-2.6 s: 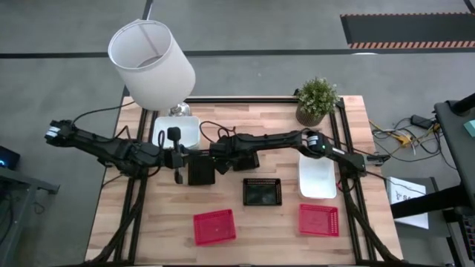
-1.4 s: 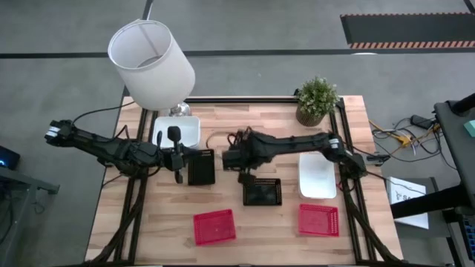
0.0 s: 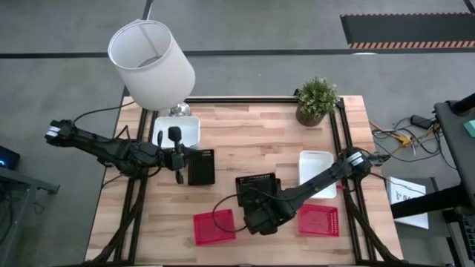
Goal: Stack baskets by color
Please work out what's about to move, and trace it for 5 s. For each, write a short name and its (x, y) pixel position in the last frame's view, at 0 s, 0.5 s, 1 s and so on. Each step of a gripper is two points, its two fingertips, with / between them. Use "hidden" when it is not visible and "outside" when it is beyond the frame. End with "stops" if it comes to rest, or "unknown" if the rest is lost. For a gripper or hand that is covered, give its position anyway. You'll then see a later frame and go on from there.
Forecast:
robot's left gripper: (203, 152)/(203, 152) (204, 153)/(204, 153) (204, 153)/(204, 153) (204, 153)/(204, 153) (204, 153)/(204, 153) (204, 153)/(204, 153) (204, 153)/(204, 153) (209, 152)/(209, 152) (216, 157)/(216, 157) (219, 156)/(219, 156) (222, 160)/(222, 160)
robot's right gripper: (257, 204)/(257, 204) (259, 202)/(259, 202) (261, 202)/(261, 202) (261, 203)/(261, 199) (256, 204)/(256, 199) (244, 186)/(244, 186) (243, 176)/(243, 176) (244, 163)/(244, 163) (250, 161)/(250, 161) (250, 146)/(250, 146) (263, 171)/(263, 171)

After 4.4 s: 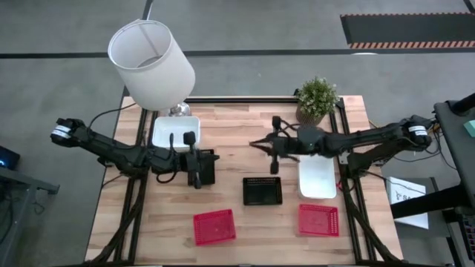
black plastic basket: (201, 167) (201, 167) (201, 167) (201, 167) (201, 167) (201, 167) (203, 168) (208, 173) (214, 181) stops
robot's left gripper: (219, 156)/(219, 156) (222, 160)/(222, 160) (222, 160)/(222, 160) (215, 170)/(215, 173) (204, 181)/(204, 190) (204, 182)/(203, 190) (203, 184)/(203, 188) (205, 188)/(205, 189) stops
robot's right gripper: (249, 144)/(249, 144) (260, 169)/(260, 169) (261, 167)/(262, 166) (260, 168)/(261, 160) (260, 168)/(261, 159) (259, 168)/(259, 159) (259, 168)/(259, 159) (258, 168)/(258, 159) (248, 177)/(245, 167) (231, 188)/(227, 179) (222, 191)/(219, 186)

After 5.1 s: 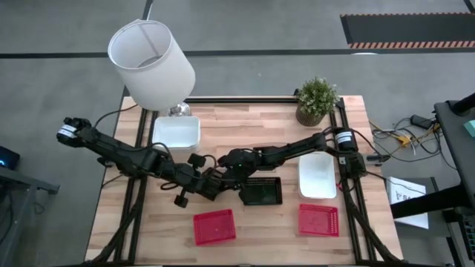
black plastic basket: (212, 184) (216, 171) (232, 158) (257, 167) (274, 166) (270, 176) (266, 184) (264, 187) (262, 190) stops
robot's left gripper: (207, 188)/(207, 188) (206, 175)/(204, 181) (201, 155)/(200, 164) (202, 149)/(203, 158) (204, 146)/(205, 155) stops
robot's right gripper: (220, 190)/(219, 189) (223, 181)/(223, 181) (239, 168)/(239, 168) (261, 178)/(261, 178) (272, 177)/(272, 177) (268, 185)/(268, 185) (259, 199)/(259, 199) (260, 201)/(260, 201) (256, 202)/(256, 201) (256, 202)/(257, 197) (257, 195)/(257, 195)

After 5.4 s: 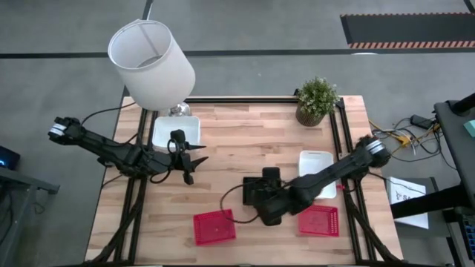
pink plastic basket: (318, 220) (318, 220) (318, 220) (318, 219) (318, 219) (318, 219) (313, 220) (285, 208) (268, 205) (252, 187) (235, 167)
robot's left gripper: (206, 147)/(208, 156) (214, 147)/(216, 156) (222, 154)/(225, 163) (229, 164)/(232, 174) (228, 174)/(229, 184) (226, 181)/(227, 192) (225, 181)/(227, 192) (224, 182)/(225, 193) (221, 196)/(220, 207) (221, 198)/(221, 209) (205, 187)/(206, 197)
robot's right gripper: (259, 194)/(259, 194) (283, 209)/(283, 207) (305, 233)/(304, 225) (315, 244)/(314, 236) (321, 243)/(319, 234) (315, 234)/(315, 234) (311, 237)/(311, 237) (282, 223)/(282, 223) (263, 218)/(263, 218) (249, 200)/(249, 200) (233, 180)/(233, 180)

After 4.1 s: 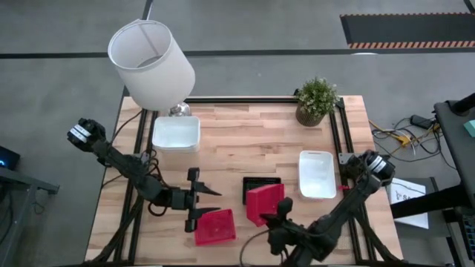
pink plastic basket: (265, 204) (248, 183) (233, 165) (222, 159) (224, 159) stops
robot's left gripper: (221, 196)/(220, 208) (219, 195)/(219, 206) (205, 187)/(206, 198) (206, 188)/(207, 198) (204, 184)/(206, 194) (204, 184)/(205, 194) (205, 183)/(206, 192) (212, 174)/(214, 183) (228, 160)/(229, 169) (229, 166)/(230, 173) (228, 168)/(228, 169)
robot's right gripper: (261, 215)/(261, 215) (245, 196)/(245, 196) (231, 179)/(231, 179) (222, 169)/(222, 169) (224, 171)/(223, 171) (224, 173)/(223, 168) (235, 167)/(234, 162) (253, 166)/(253, 161) (262, 164)/(262, 159) stops

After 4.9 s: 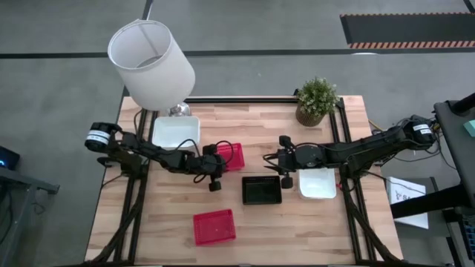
pink plastic basket: (226, 158) (227, 162) (228, 166) (229, 173) (226, 190) (224, 207) (221, 221) (218, 223) (215, 225) stops
robot's left gripper: (228, 167)/(228, 170) (228, 168)/(228, 169) (232, 171)/(232, 171) (229, 185)/(229, 185) (233, 216)/(233, 216) (228, 226)/(228, 226) (222, 233)/(222, 233) (219, 233)/(219, 236) (225, 228)/(225, 234) (238, 220)/(238, 220) (233, 216)/(233, 216)

